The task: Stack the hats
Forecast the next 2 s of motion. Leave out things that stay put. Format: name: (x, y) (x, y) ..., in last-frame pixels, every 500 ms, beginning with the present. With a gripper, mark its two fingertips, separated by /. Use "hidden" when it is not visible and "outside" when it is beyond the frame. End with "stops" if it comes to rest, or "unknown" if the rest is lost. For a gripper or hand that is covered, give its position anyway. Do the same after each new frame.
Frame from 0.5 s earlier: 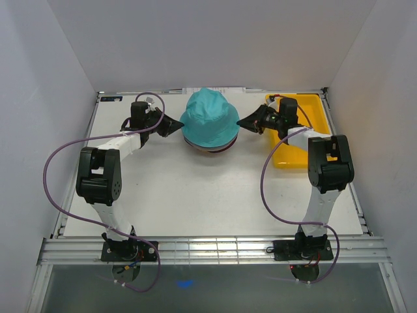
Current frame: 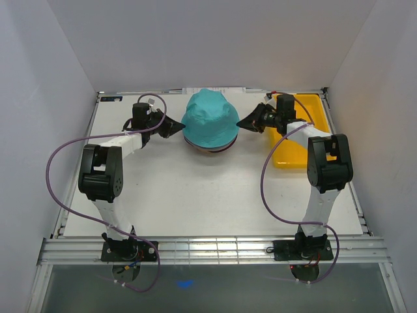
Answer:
robot's left gripper: (183, 126)/(183, 126) (183, 126)/(183, 126) (178, 131)/(182, 126) (173, 119)/(178, 113) (170, 111)/(176, 107)
robot's right gripper: (238, 125)/(238, 125) (239, 125)/(239, 125) (242, 121)/(244, 124) (243, 113)/(249, 118) (265, 108)/(279, 111)

